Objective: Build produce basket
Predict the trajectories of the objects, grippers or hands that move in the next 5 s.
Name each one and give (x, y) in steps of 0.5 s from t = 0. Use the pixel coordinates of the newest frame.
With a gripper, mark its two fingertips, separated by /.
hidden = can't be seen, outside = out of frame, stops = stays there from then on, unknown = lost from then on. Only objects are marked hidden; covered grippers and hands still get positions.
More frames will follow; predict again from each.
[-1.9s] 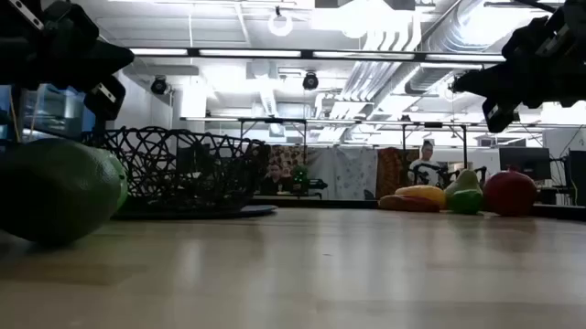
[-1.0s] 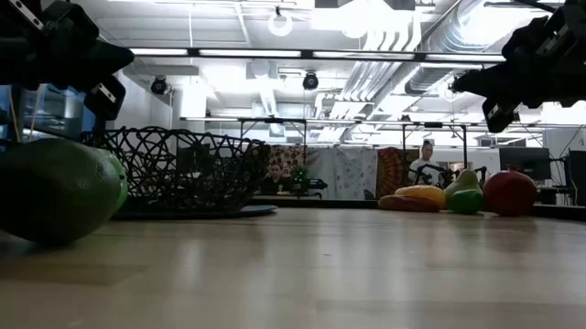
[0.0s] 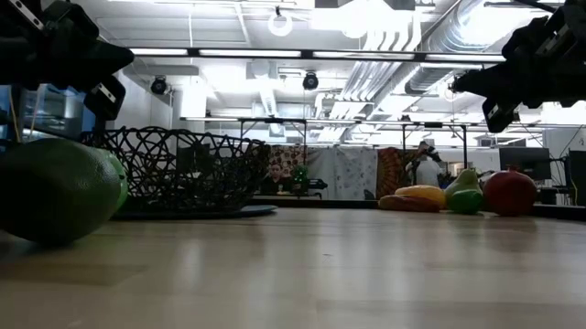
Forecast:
robot's right gripper: (455, 87)/(455, 87) (455, 87)/(455, 87) (455, 87)/(455, 87) (455, 87)/(455, 87) (455, 87)/(455, 87) (455, 87)/(455, 87) (459, 32)/(459, 32) (452, 16)/(451, 23) (450, 83)/(479, 95) (497, 143)/(537, 137) (496, 161)/(538, 161)

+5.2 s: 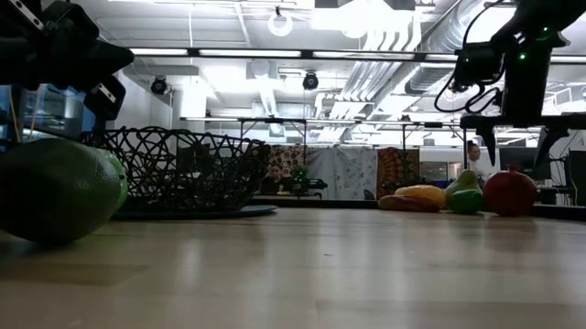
red pomegranate: (510, 193) (510, 193) (510, 193) (505, 189) (506, 187) (523, 193) (533, 193) (522, 193) (507, 194) stops
robot's right gripper: (494, 165)/(531, 168) (503, 170)/(526, 171) (505, 171)/(517, 172) (509, 170)/(512, 170) (501, 143)/(502, 143) (516, 130)/(516, 130) (514, 159)/(548, 161) (516, 160)/(558, 163) (499, 173)/(535, 177) (497, 175)/(534, 178) (494, 175)/(530, 179)

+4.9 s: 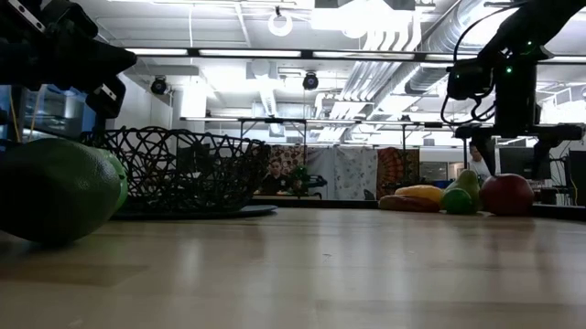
red pomegranate: (506, 195) (506, 195) (506, 195) (506, 195) (506, 195) (504, 195) (504, 195) (504, 195) (483, 164) (420, 47) (401, 2)
robot's left gripper: (136, 62)/(136, 62) (136, 62)/(136, 62) (136, 62)/(136, 62) (136, 62)/(136, 62) (139, 62)/(138, 62) (139, 62)/(138, 62) (139, 62)/(139, 62) (140, 63)/(140, 63) (144, 50)/(144, 50) (154, 28)/(154, 25) outside
robot's right gripper: (494, 175)/(530, 178) (492, 176)/(528, 179) (487, 175)/(530, 179) (482, 175)/(533, 180) (483, 177)/(533, 182) (481, 190)/(531, 193) (481, 191)/(530, 195) (484, 192)/(527, 194) (458, 152)/(497, 161) (415, 28)/(427, 60) outside/(403, 14)

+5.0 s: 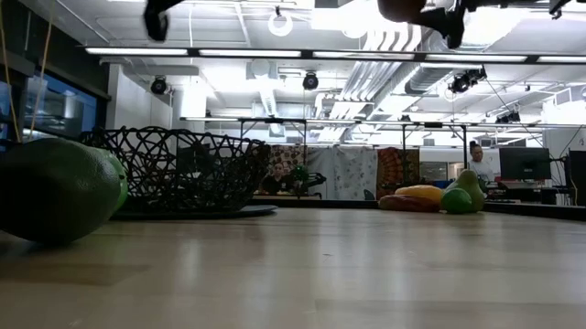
robot's right gripper: outside/(403, 14) outside outside outside outside outside outside outside outside outside outside

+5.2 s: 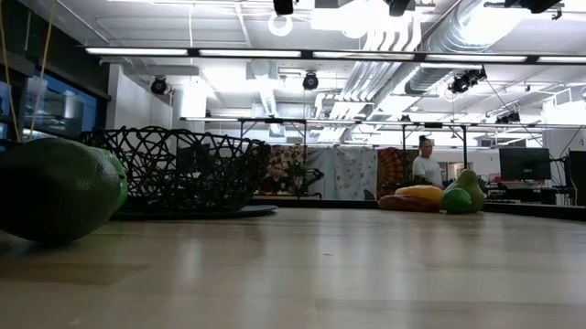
red pomegranate: hidden hidden hidden hidden (283, 0) (243, 49) (197, 135) (202, 164) (215, 176) (220, 185) (223, 186)
robot's left gripper: outside outside outside outside outside (229, 46)/(246, 28) (173, 128)/(193, 131) (202, 147)/(230, 143) (200, 168)/(229, 168) (205, 178)/(234, 178) (201, 180)/(235, 179)
robot's right gripper: outside outside outside outside outside outside outside/(393, 1) stops

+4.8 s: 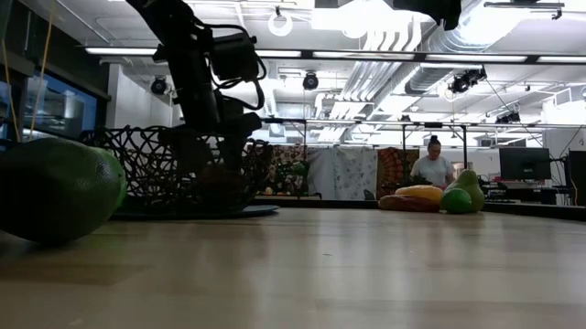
robot's left gripper: (205, 178)/(235, 178) (204, 172)/(237, 169) (209, 138)/(242, 126) (234, 15)/outside (218, 15)/outside outside outside (189, 6)/(189, 6) (190, 13)/(190, 13) stops
robot's right gripper: outside/(393, 3) outside/(393, 3) outside/(393, 2) outside/(392, 7) outside outside/(390, 2) outside outside/(396, 2) outside outside outside

